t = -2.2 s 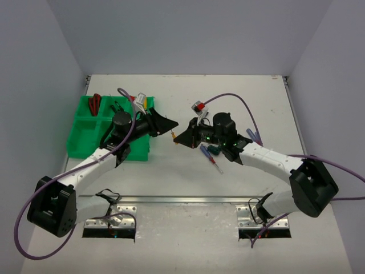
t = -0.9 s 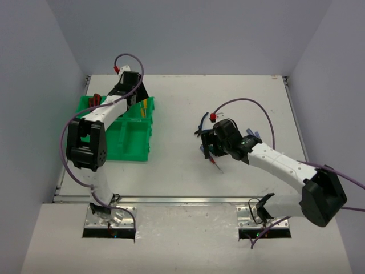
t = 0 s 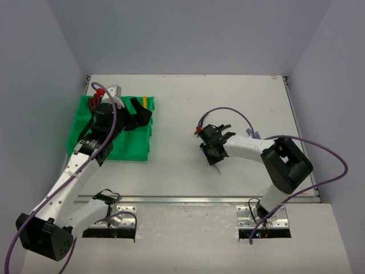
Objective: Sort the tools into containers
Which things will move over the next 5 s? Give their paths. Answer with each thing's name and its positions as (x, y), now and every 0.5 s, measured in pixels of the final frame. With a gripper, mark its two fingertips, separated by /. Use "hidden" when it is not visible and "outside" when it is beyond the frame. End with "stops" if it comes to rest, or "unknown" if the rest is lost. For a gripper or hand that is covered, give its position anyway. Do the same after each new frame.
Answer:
blue and red screwdriver: (210, 158) (193, 155) (181, 148) (116, 122) hidden hidden hidden hidden (85, 137) stops
blue and red screwdriver: (256, 141) (256, 141) (256, 141) (256, 141) (256, 141) (256, 141) (256, 141) (256, 141) (256, 141) (254, 141) (238, 142)
robot's left gripper: (132, 114)/(151, 112) (155, 127)/(169, 127) (181, 132)/(182, 133) (141, 101)/(143, 100) (64, 105)/(66, 103) (73, 120)/(77, 118) (70, 112)/(89, 99) (114, 136)/(131, 131) (131, 137)/(147, 137) (133, 138)/(149, 138) (137, 138)/(152, 139)
robot's right gripper: (211, 163)/(213, 162) (194, 160)/(194, 160) (181, 152)/(181, 152) (187, 149)/(203, 143) (196, 167)/(211, 161) (198, 170)/(212, 162) (202, 165)/(219, 158) (234, 140)/(252, 138) (246, 138)/(256, 137) (247, 136)/(252, 135) (239, 131)/(240, 131)

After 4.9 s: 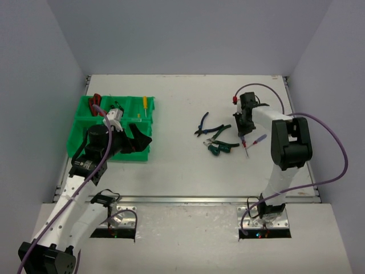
blue and red screwdriver: (244, 142) (205, 141) (195, 138) (192, 137) hidden hidden hidden hidden hidden hidden hidden
robot's left gripper: (135, 138)/(151, 139) (163, 134)/(170, 138) (192, 141)/(198, 148) (199, 136)/(200, 137) (156, 103)/(158, 103) (83, 117)/(85, 115) (72, 126)/(75, 125) (65, 133)/(83, 125) (93, 112)/(110, 102) (120, 133)/(138, 131) (128, 134)/(146, 135)
robot's right gripper: (241, 134)/(242, 134) (201, 128)/(202, 128) (192, 127)/(192, 127) (189, 128)/(189, 127) (195, 121)/(208, 120) (213, 129)/(230, 126) (214, 136)/(231, 133) (216, 137)/(232, 133) (229, 135)/(247, 142) (249, 137)/(263, 145) (254, 141)/(258, 144)

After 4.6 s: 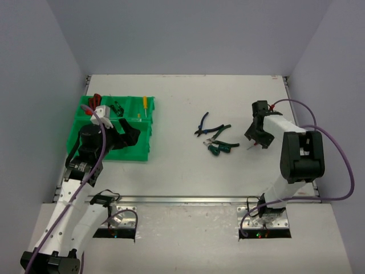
blue and red screwdriver: (257, 141) (256, 142) (237, 141) (197, 136) (180, 139) (174, 128) hidden hidden hidden hidden (86, 139)
robot's left gripper: (122, 133)/(140, 132) (129, 134)/(147, 135) (142, 133)/(156, 133) (178, 133)/(184, 136) (191, 130)/(192, 130) (112, 97)/(114, 96) (68, 120)/(70, 119) (65, 126)/(83, 117) (84, 101)/(104, 90) (113, 119)/(133, 117) (124, 135)/(143, 136)
robot's right gripper: (251, 140)/(262, 147) (255, 142)/(256, 143) (241, 141)/(241, 141) (191, 142)/(191, 142) (182, 149)/(182, 148) (195, 141)/(212, 137) (201, 148)/(218, 143) (201, 148)/(218, 143) (201, 151)/(219, 147) (204, 136)/(224, 134) (222, 135)/(236, 137)

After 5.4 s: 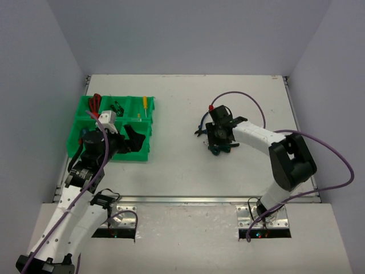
stubby green screwdriver: (213, 149) (211, 151) (193, 152) (181, 152) (181, 148) hidden hidden (113, 144) (111, 142) hidden (111, 142)
stubby green screwdriver: (224, 148) (225, 149) hidden (225, 149) (225, 149) (225, 149) hidden hidden (224, 150) (215, 153) (194, 154)
robot's left gripper: (126, 135)/(145, 136) (128, 136)/(146, 137) (147, 138)/(159, 140) (176, 141)/(179, 142) (181, 133)/(181, 133) (102, 117)/(102, 117) (93, 136)/(109, 123) (107, 117)/(123, 105) (117, 118)/(134, 111) (145, 128)/(160, 124) (185, 140)/(194, 141)
robot's right gripper: (211, 145)/(220, 143) (208, 154)/(214, 152) (194, 159)/(198, 157) (179, 158)/(180, 155) (178, 160)/(180, 151) (194, 151)/(209, 145) (199, 153)/(215, 147) (214, 153)/(232, 146) (220, 150)/(226, 148) (211, 151)/(215, 150) (191, 154)/(193, 151)

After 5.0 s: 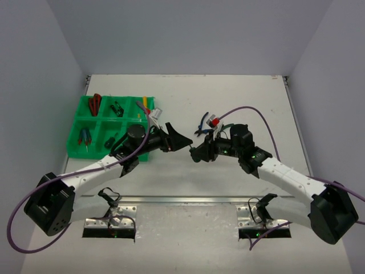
stubby green screwdriver: (194, 154) (170, 136) (121, 125) (114, 137) (116, 140) hidden hidden hidden (117, 140) stops
green-handled pliers: (222, 136) hidden hidden hidden (222, 136) (222, 136) (223, 137) (204, 140) (176, 142) (150, 140) (131, 139)
robot's left gripper: (184, 139)/(193, 141) (196, 139)/(196, 139) (120, 113)/(120, 113) (101, 124)/(102, 123) (101, 116)/(119, 105) (113, 129)/(132, 121) (124, 137)/(142, 134) (129, 135)/(145, 133) (115, 130)/(132, 122) (86, 128)/(104, 115) (76, 135)/(94, 120)
robot's right gripper: (192, 154)/(193, 151) (189, 154)/(191, 151) (197, 144)/(213, 139) (199, 146)/(215, 140) (205, 141)/(224, 138) (220, 136)/(237, 135) (220, 144)/(225, 140) (216, 153)/(216, 153) (190, 155)/(190, 155) (155, 151)/(155, 150) (135, 145)/(135, 145)

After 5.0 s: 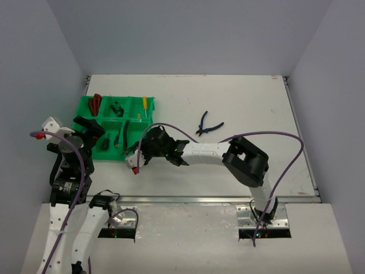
green-handled pliers: (131, 139) (129, 132) (132, 127) (136, 130) stops
blue-handled cutters: (208, 124) (208, 124) (208, 124) (208, 124) (208, 124) (208, 124) (208, 124) (208, 126) (202, 126) (167, 124) (138, 127)
robot's left gripper: (76, 135)/(94, 120) (76, 138)/(94, 123) (77, 138)/(95, 123) (77, 138)/(96, 123) (79, 137)/(97, 123) (87, 135)/(106, 123) (89, 134)/(109, 123) (89, 133)/(109, 123) (90, 133)/(110, 122) (85, 134)/(105, 122) (82, 135)/(102, 122)
robot's right gripper: (135, 145)/(135, 145) (133, 138)/(133, 137) (137, 132)/(136, 131) (139, 135)/(136, 128) (140, 129)/(142, 109) (211, 96)/(229, 103) (216, 119)/(226, 129) (219, 127)/(219, 128) (214, 127)/(214, 127) (185, 120)/(185, 120) (151, 120)/(152, 120)

